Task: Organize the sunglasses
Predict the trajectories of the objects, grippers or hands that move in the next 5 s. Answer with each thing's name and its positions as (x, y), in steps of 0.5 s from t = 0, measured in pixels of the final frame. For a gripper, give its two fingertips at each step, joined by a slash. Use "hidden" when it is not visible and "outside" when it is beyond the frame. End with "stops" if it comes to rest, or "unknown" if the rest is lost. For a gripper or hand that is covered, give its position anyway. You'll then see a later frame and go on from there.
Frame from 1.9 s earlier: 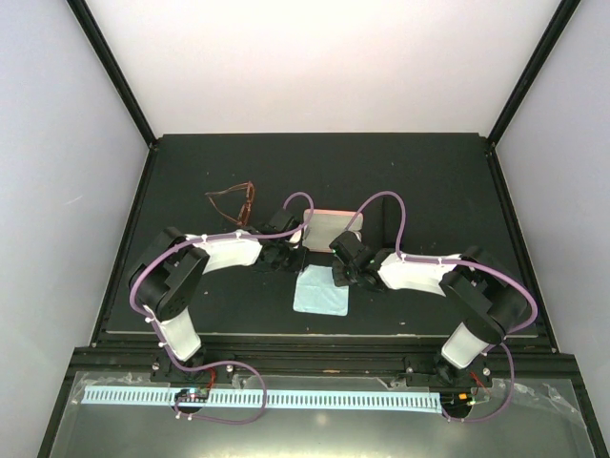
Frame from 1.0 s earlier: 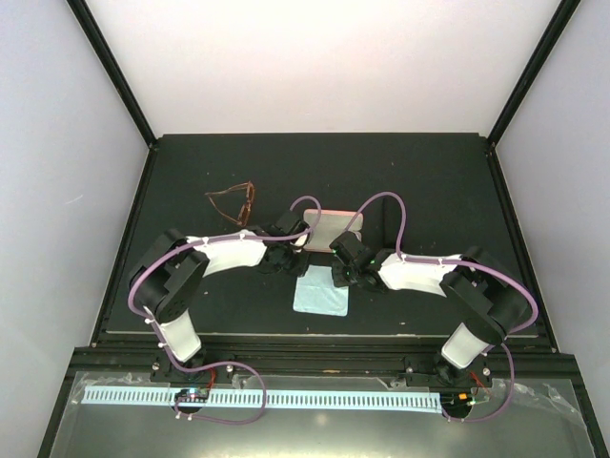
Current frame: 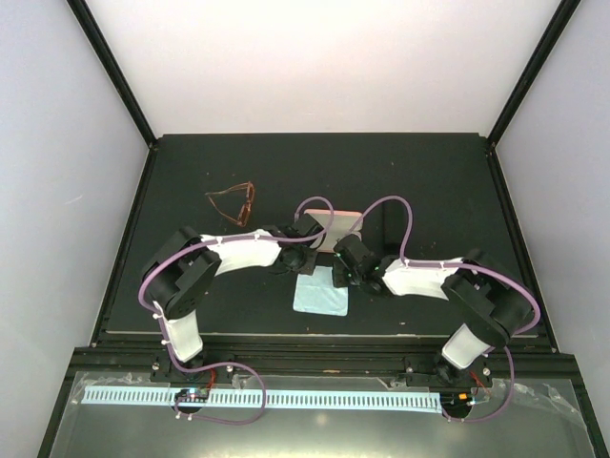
light blue cleaning cloth: (321, 291) (321, 291) (320, 292) (320, 297) (320, 299) stops
robot's left gripper: (303, 266)/(304, 266) (301, 270)/(302, 270) (299, 270)/(300, 270) (295, 278)/(296, 278) (294, 282)/(295, 282) (293, 289)/(294, 289) (293, 297)/(294, 297) (293, 297)/(296, 297) (300, 294)/(312, 299) (302, 297)/(313, 303) (299, 299)/(307, 303)
robot's right gripper: (338, 271)/(338, 271) (337, 273)/(337, 273) (334, 270)/(334, 270) (340, 283)/(340, 283) (341, 285)/(341, 285) (340, 288)/(340, 288) (341, 295)/(341, 295) (339, 301)/(339, 301) (336, 288)/(336, 288) stops

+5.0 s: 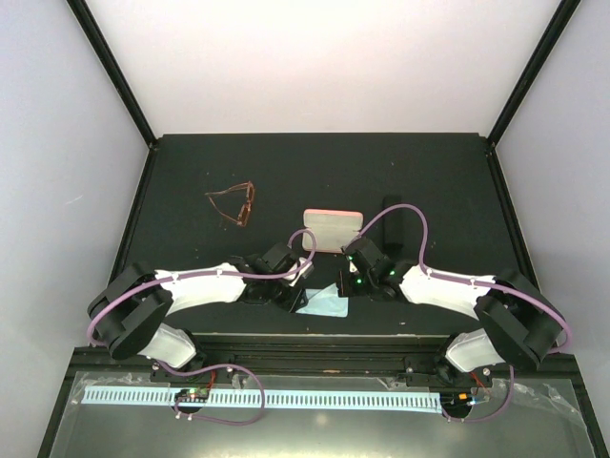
robot's left gripper: (298, 299)/(307, 304) (301, 302)/(306, 305) (301, 304)/(301, 304) (298, 303)/(298, 303) (297, 305)/(298, 306) (299, 298)/(310, 306) (306, 297)/(309, 299) (301, 288)/(305, 289) (302, 290)/(307, 291) (300, 293)/(304, 293) (282, 290)/(296, 291)
robot's right gripper: (337, 284)/(337, 284) (338, 284)/(338, 284) (338, 283)/(338, 283) (339, 288)/(339, 288) (341, 297)/(341, 297) (334, 303)/(341, 302) (325, 298)/(328, 298) (344, 285)/(348, 285) (332, 288)/(337, 287) (342, 295)/(347, 295) (340, 289)/(358, 287)

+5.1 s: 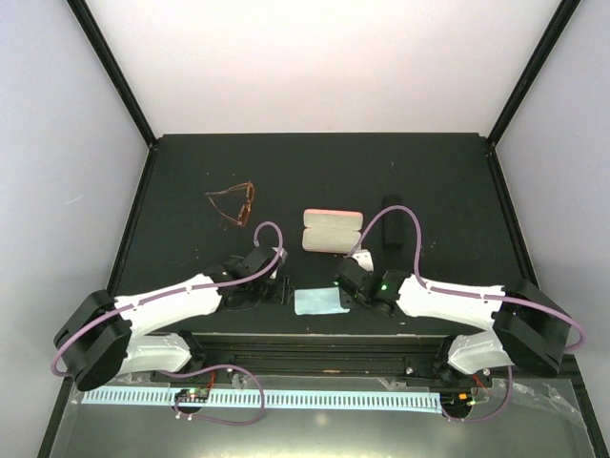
light blue cleaning cloth: (322, 302) (322, 302) (322, 302) (321, 302) (323, 284) (328, 256) (330, 243) stops
robot's left gripper: (278, 289)/(294, 290) (280, 301)/(293, 301) (293, 298)/(301, 298) (301, 297)/(303, 297) (299, 289)/(300, 289) (315, 238)/(315, 238) (316, 230)/(316, 230) (314, 232)/(315, 232) (313, 230)/(316, 230) (316, 238)/(317, 238) (307, 233)/(311, 233)
robot's right gripper: (342, 290)/(360, 287) (342, 299)/(353, 297) (340, 296)/(341, 296) (339, 296)/(339, 296) (343, 284)/(343, 284) (352, 239)/(352, 239) (350, 232)/(350, 232) (350, 234)/(353, 234) (346, 234)/(351, 234) (341, 238)/(343, 238) (348, 233)/(358, 234)

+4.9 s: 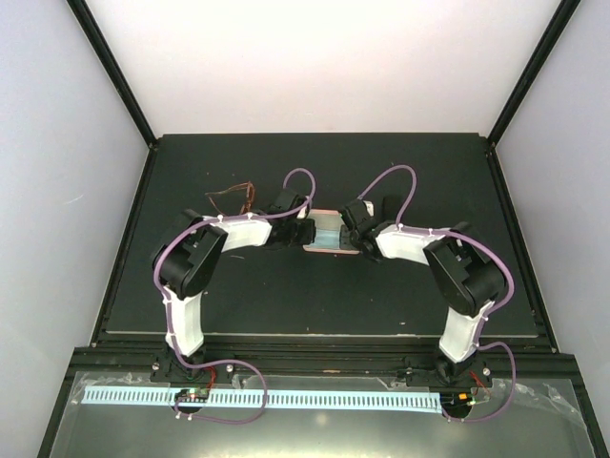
brown sunglasses: (236, 202) (236, 202) (236, 202) (236, 202) (251, 203) (313, 204) (324, 211) (329, 215) (325, 214) stops
robot's left gripper: (312, 235)/(314, 235) (261, 201)/(275, 199) (243, 199)/(252, 199) (243, 206)/(249, 206) (253, 206)/(255, 207) (324, 216)/(325, 217) (331, 219)/(331, 221) (330, 221)/(330, 223) (327, 221)/(327, 222) (318, 212)/(322, 223) (297, 219)/(305, 223)
robot's right gripper: (349, 236)/(357, 236) (347, 229)/(359, 230) (348, 238)/(360, 239) (348, 238)/(360, 239) (345, 238)/(359, 239) (331, 220)/(345, 217) (338, 221)/(345, 217) (333, 220)/(334, 218) (330, 218)/(330, 217) (331, 217)/(331, 217) (330, 222)/(330, 222)

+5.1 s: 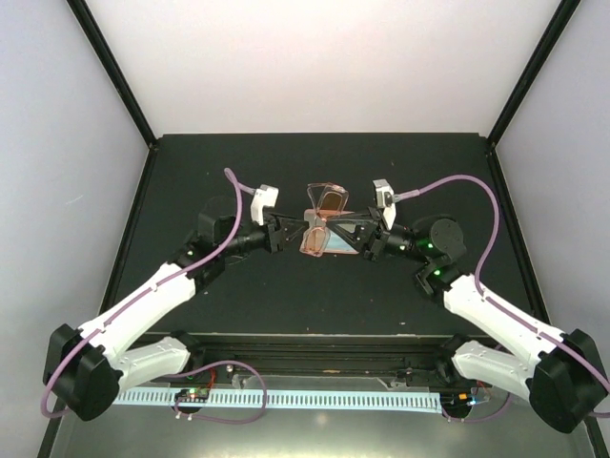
brown sunglasses: (324, 218) (317, 223) (319, 235) (322, 230) (326, 210) (332, 224) (336, 239) (335, 236) (332, 239) stops
robot's left gripper: (299, 221)/(308, 225) (311, 219)/(318, 230) (287, 172)/(306, 181) (322, 192)/(326, 210) (283, 193)/(300, 199) (258, 227)/(278, 226) (260, 238)/(280, 237) (257, 239)/(276, 238) stops
robot's right gripper: (328, 222)/(328, 222) (321, 224)/(321, 224) (323, 237)/(323, 237) (326, 231)/(326, 231) (328, 212)/(328, 212) (335, 231)/(335, 231) (338, 240)/(338, 240) (334, 242)/(334, 241) (330, 243)/(330, 241) stops

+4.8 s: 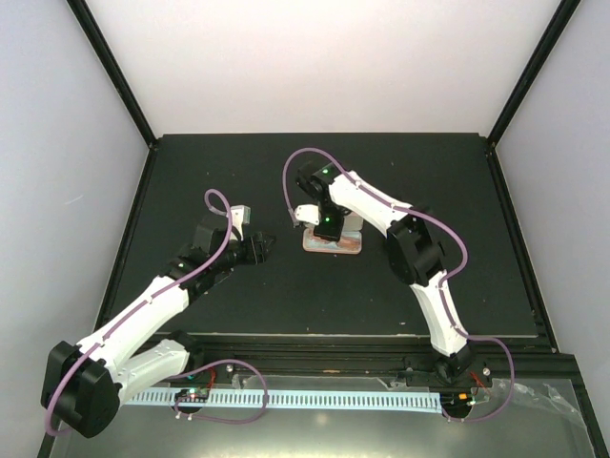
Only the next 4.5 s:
robot's left gripper: (254, 240)/(274, 238) (254, 240)/(274, 239) (255, 242)/(275, 240) (255, 242)/(275, 240) (260, 244)/(278, 243) (296, 266)/(304, 265) (316, 253)/(318, 253) (318, 247)/(319, 247) (300, 247)/(306, 246) (287, 239)/(300, 238)
robot's right gripper: (330, 239)/(330, 239) (331, 239)/(331, 239) (330, 244)/(330, 242) (331, 237)/(333, 230) (327, 216)/(331, 207) (335, 185)/(344, 183) (330, 207)/(338, 206) (329, 227)/(337, 226) (327, 224)/(351, 218) (330, 245)/(356, 237)

